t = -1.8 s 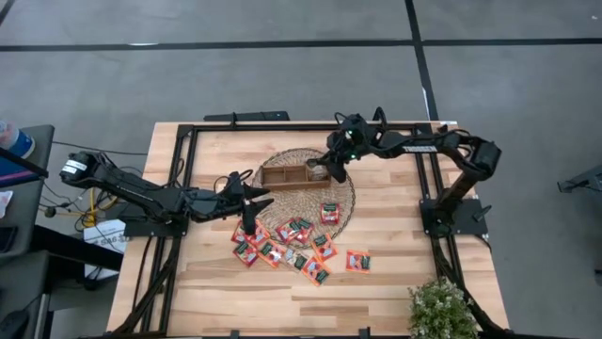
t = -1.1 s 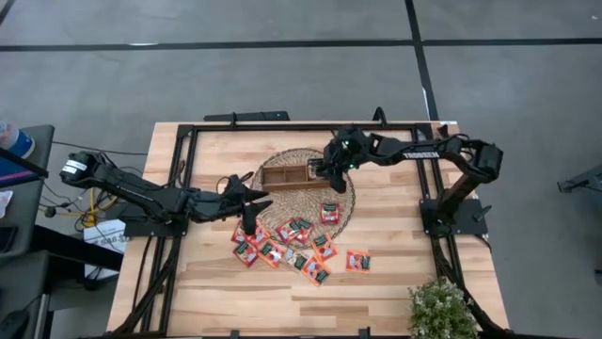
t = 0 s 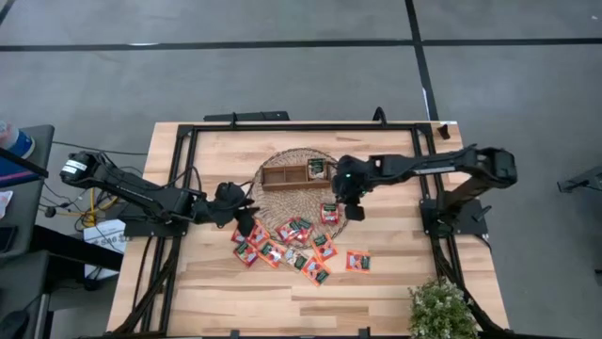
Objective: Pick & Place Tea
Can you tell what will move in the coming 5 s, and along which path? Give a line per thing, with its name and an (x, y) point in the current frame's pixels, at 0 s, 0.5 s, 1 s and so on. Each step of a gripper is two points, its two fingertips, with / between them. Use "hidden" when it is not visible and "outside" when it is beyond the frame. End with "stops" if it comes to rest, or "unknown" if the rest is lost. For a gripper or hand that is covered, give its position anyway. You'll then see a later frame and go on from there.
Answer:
red tea packet: (329, 213) (329, 213) (329, 213) (330, 212) (331, 211) (317, 188) (295, 162) (286, 161) (287, 175) (293, 167) (296, 166)
robot's left gripper: (255, 201)/(260, 207) (260, 202)/(264, 210) (265, 209)/(267, 217) (265, 209)/(267, 217) (265, 209)/(267, 217) (265, 209)/(267, 217) (273, 192)/(275, 201) (286, 187)/(288, 196) (280, 173)/(285, 181) (275, 177)/(279, 185) (271, 191)/(274, 199)
robot's right gripper: (336, 203)/(336, 199) (335, 200)/(335, 196) (335, 206)/(334, 199) (334, 213)/(333, 202) (335, 209)/(335, 208) (323, 187)/(323, 187) (304, 150)/(304, 150) (287, 161)/(287, 161) (293, 177)/(293, 177) (303, 161)/(303, 161) (304, 158)/(304, 158)

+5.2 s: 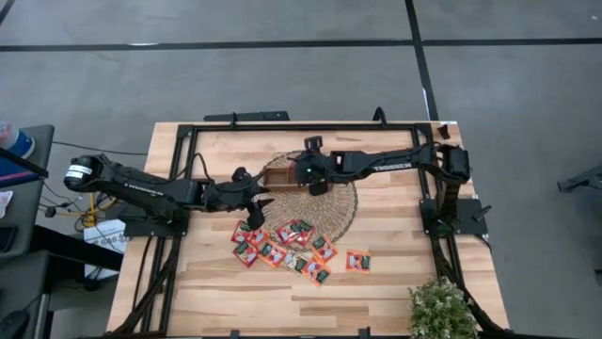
robot's left gripper: (271, 191)/(274, 199) (271, 191)/(274, 199) (272, 191)/(275, 199) (272, 191)/(275, 199) (271, 193)/(274, 201) (281, 203)/(283, 212) (289, 205)/(290, 214) (283, 207)/(285, 216) stops
robot's right gripper: (304, 161)/(304, 161) (302, 165)/(302, 165) (304, 163)/(304, 163) (304, 166)/(303, 160) (306, 160)/(305, 154) (328, 195)/(327, 188) (326, 209)/(326, 203) (316, 235)/(315, 229) (316, 233)/(314, 227) stops

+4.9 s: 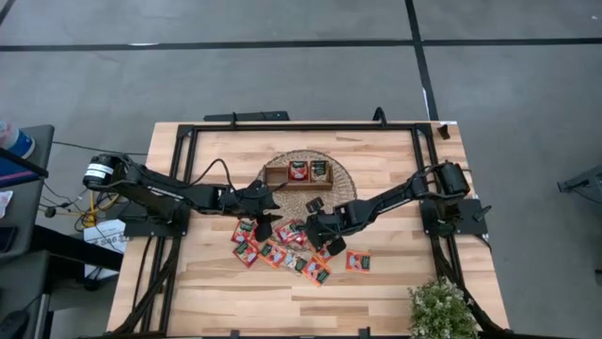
red tea packet: (302, 232) (302, 231) (301, 231) (301, 226) (304, 219) (310, 208) (318, 212) (326, 220) (329, 232) (325, 242) (326, 246)
red tea packet: (289, 231) (289, 230) (288, 230) (287, 223) (286, 218) (283, 216) (282, 216) (282, 216) (282, 216) (282, 216) hidden
robot's left gripper: (281, 208)/(283, 217) (281, 208)/(283, 217) (281, 208)/(283, 217) (281, 208)/(283, 217) (281, 208)/(283, 217) (285, 206)/(287, 214) (295, 210)/(295, 219) (298, 217)/(294, 227) (296, 204)/(291, 211) (321, 221)/(314, 227) (320, 233)/(312, 239)
robot's right gripper: (315, 230)/(312, 225) (314, 229)/(311, 224) (311, 228)/(309, 223) (310, 225)/(310, 225) (319, 217)/(319, 217) (319, 203)/(319, 203) (324, 203)/(324, 203) (339, 215)/(339, 215) (342, 232)/(342, 232) (336, 243)/(336, 243) (335, 242)/(335, 242)

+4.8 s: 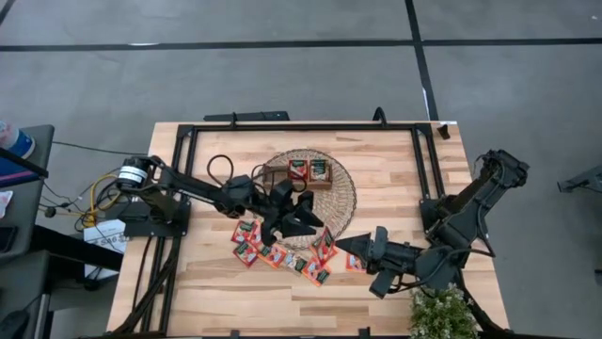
red tea packet: (325, 243) (327, 250) (329, 257) (326, 253) (322, 250) (319, 246) (321, 243) (327, 234) (320, 203) (318, 206) (316, 206)
robot's left gripper: (322, 227)/(315, 233) (320, 234)/(313, 241) (322, 232)/(314, 239) (322, 231)/(315, 238) (322, 231)/(315, 238) (321, 232)/(314, 240) (321, 231)/(320, 231) (324, 226)/(324, 226) (314, 199)/(314, 199) stops
robot's right gripper: (336, 243)/(336, 243) (336, 245)/(336, 245) (341, 254)/(341, 254) (337, 257)/(337, 257) (330, 247)/(330, 247) (330, 241)/(330, 241) (330, 240)/(330, 240) (338, 218)/(338, 216) (346, 203)/(347, 191) (329, 206)/(327, 196) (329, 207)/(327, 198)

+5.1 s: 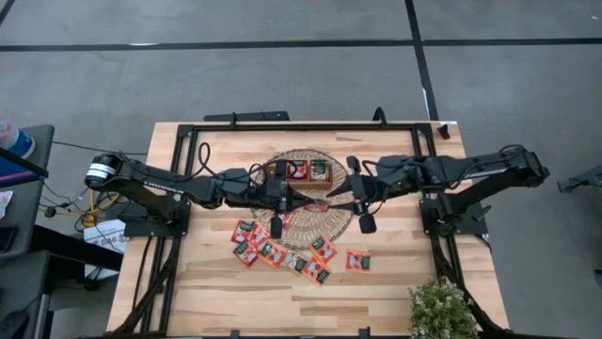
red tea packet: (316, 206) (316, 205) (315, 205) (309, 192) (298, 169) stops
robot's left gripper: (314, 200)/(314, 200) (314, 200)/(314, 200) (314, 200)/(314, 200) (297, 210)/(296, 220) (277, 197)/(275, 207) stops
robot's right gripper: (328, 208)/(326, 198) (323, 207)/(322, 201) (323, 199)/(323, 199) (319, 175)/(319, 175) (304, 162)/(304, 162) (303, 160)/(303, 160) (303, 166)/(303, 166) (306, 164)/(306, 164) (308, 162)/(308, 162) stops

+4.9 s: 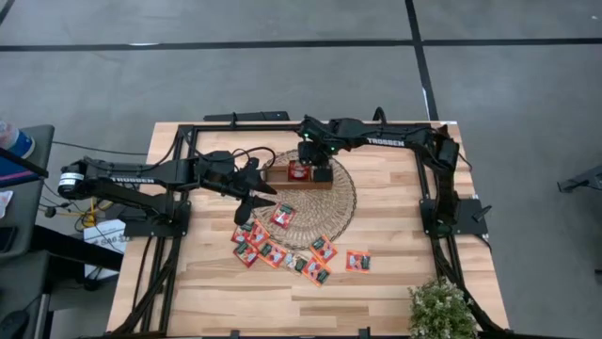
robot's left gripper: (277, 194)/(276, 203) (277, 194)/(276, 203) (277, 194)/(276, 203) (278, 193)/(276, 203) (277, 194)/(276, 203) (277, 193)/(276, 203) (277, 193)/(276, 203) (276, 194)/(276, 203) (273, 204)/(275, 212) (243, 215)/(246, 223) (237, 212)/(238, 221)
robot's right gripper: (310, 162)/(310, 162) (311, 162)/(311, 162) (311, 161)/(311, 161) (314, 163)/(314, 163) (305, 163)/(305, 163) (308, 163)/(308, 163) (305, 162)/(305, 161) (309, 157)/(308, 153) (309, 170)/(308, 165) (325, 190)/(324, 186) (327, 199)/(326, 194)

